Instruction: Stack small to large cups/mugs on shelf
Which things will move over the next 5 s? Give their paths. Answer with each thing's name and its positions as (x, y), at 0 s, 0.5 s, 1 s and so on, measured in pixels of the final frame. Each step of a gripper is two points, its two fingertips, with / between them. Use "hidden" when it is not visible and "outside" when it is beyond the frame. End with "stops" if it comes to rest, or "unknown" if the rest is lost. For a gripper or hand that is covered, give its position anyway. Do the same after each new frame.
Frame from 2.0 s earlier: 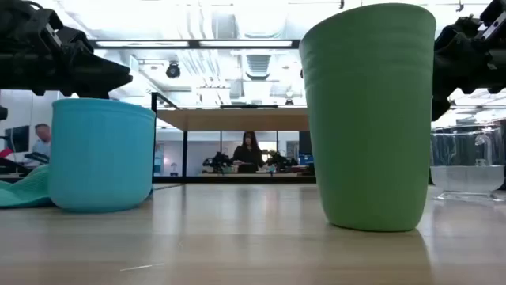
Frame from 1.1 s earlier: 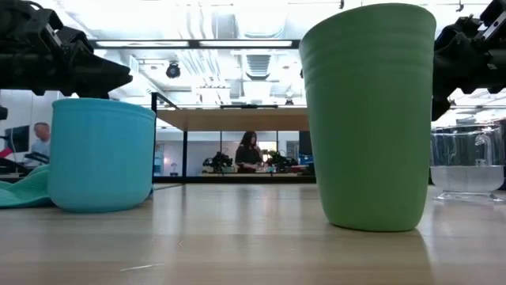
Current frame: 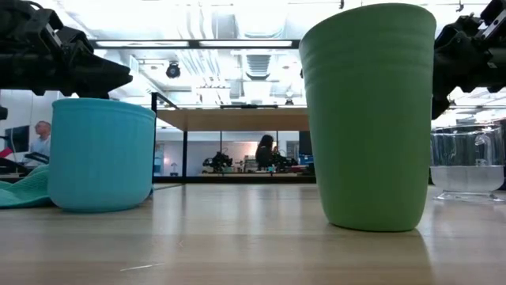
clear glass mug: (468, 162) (468, 162) (468, 162) (468, 162) (468, 162) (468, 162) (468, 162) (468, 162) (468, 162) (436, 132) (335, 52)
robot's left gripper: (128, 84)/(126, 80) (129, 82)/(125, 82) (129, 32)/(128, 30) (142, 17)/(140, 14) outside outside outside outside outside outside outside
robot's right gripper: (397, 70)/(393, 76) (396, 49)/(392, 56) (416, 12)/(412, 20) (425, 73)/(422, 77) (390, 68)/(389, 73) (414, 83)/(414, 90) (451, 101)/(446, 108) (460, 139)/(456, 142) (453, 149)/(450, 152) (429, 138)/(429, 138) (320, 30)/(320, 30)

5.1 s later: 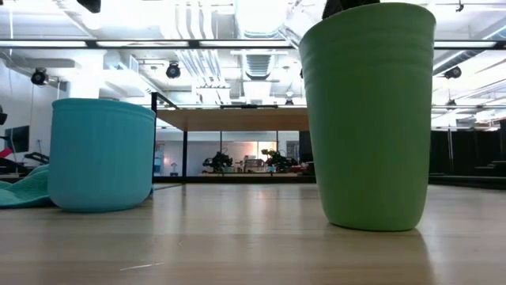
robot's left gripper: outside outside outside outside outside outside outside outside outside outside (173, 11)/(172, 6)
robot's right gripper: (319, 26)/(319, 26) (341, 49)/(341, 49) (326, 79)/(326, 79) (311, 74)/(311, 74) (315, 82)/(315, 82) (319, 89)/(319, 89) (321, 85)/(321, 85) (326, 91)/(326, 91) (325, 91)/(325, 91) (310, 52)/(310, 53) outside

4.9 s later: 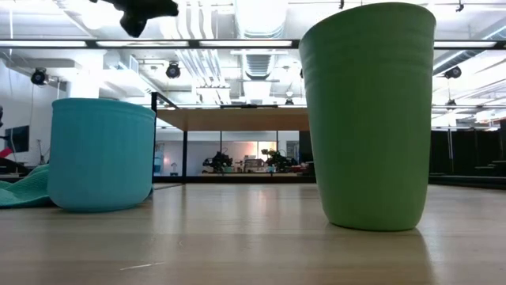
light blue mug: (102, 155) (102, 155) (102, 155) (102, 155) (102, 155) (101, 154) (85, 152) (170, 25) (228, 17) (255, 55) (257, 81)
robot's left gripper: (175, 9)/(174, 5) (148, 33)/(146, 27) (105, 64)/(103, 56) (104, 101)/(102, 95) (106, 111)/(104, 106) (98, 119)/(96, 115) (100, 127)/(99, 126) (171, 23)/(171, 22) (220, 16)/(220, 16) (245, 52)/(245, 52) (249, 74)/(249, 74)

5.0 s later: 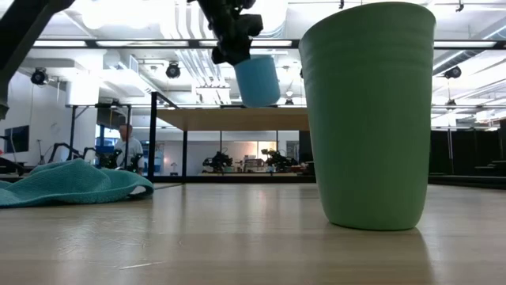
robot's left gripper: (249, 74)/(249, 74) (250, 74)/(250, 74) (252, 75)/(252, 75) (254, 81)/(254, 81) (253, 86)/(254, 84) (258, 80)/(260, 78) (257, 38)/(258, 36) (253, 30)/(254, 27) (230, 11)/(230, 7) outside outside
robot's right gripper: outside outside outside outside outside outside outside outside outside outside/(349, 5) (356, 45)/(357, 58)

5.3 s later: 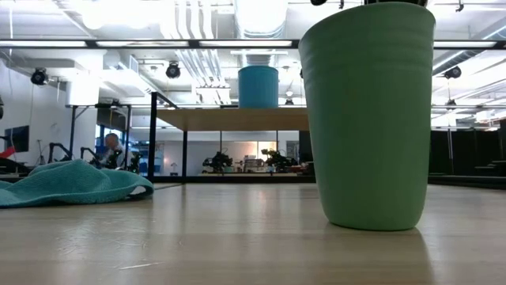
tall green cup: (369, 116) (369, 116) (368, 116) (352, 116) (278, 97) (221, 35) (221, 37) (220, 40) (218, 44) stops
robot's left gripper: outside outside outside outside outside outside outside outside (204, 5)/(207, 0) stops
robot's right gripper: (371, 61)/(372, 75) (359, 78)/(361, 90) (326, 79)/(329, 87) (329, 104)/(330, 109) (272, 103)/(272, 103) (246, 41)/(246, 41) (256, 41)/(256, 41) (244, 38)/(244, 38) (239, 45)/(239, 45) (235, 42)/(235, 42) (234, 40)/(234, 40)

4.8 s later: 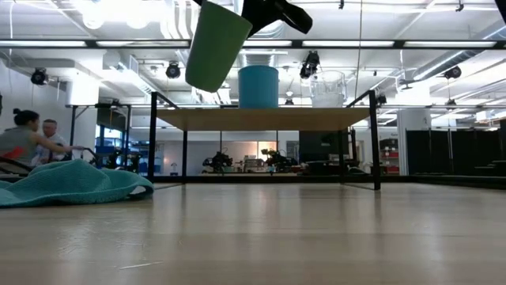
tall green cup: (216, 46) (217, 48) (220, 51) (222, 54) (227, 59) (233, 67) (232, 68) (226, 66) (219, 63) (218, 68) (216, 69)
robot's left gripper: (203, 6)/(206, 2) (204, 9)/(206, 4) (208, 20)/(211, 16) (211, 23)/(213, 19) (213, 25)/(213, 24) (218, 31)/(218, 31) (215, 33)/(215, 33) (210, 33)/(210, 33) (200, 30)/(200, 30) (200, 38)/(200, 38) (199, 40)/(199, 40)
robot's right gripper: (234, 40)/(234, 40) (234, 40)/(234, 40) (237, 43)/(237, 43) (238, 45)/(238, 45) (239, 46)/(239, 46) (246, 53)/(246, 53) (245, 53)/(246, 53) (240, 50)/(241, 50) (229, 43)/(230, 43) (228, 46)/(229, 47) (224, 47)/(225, 48)

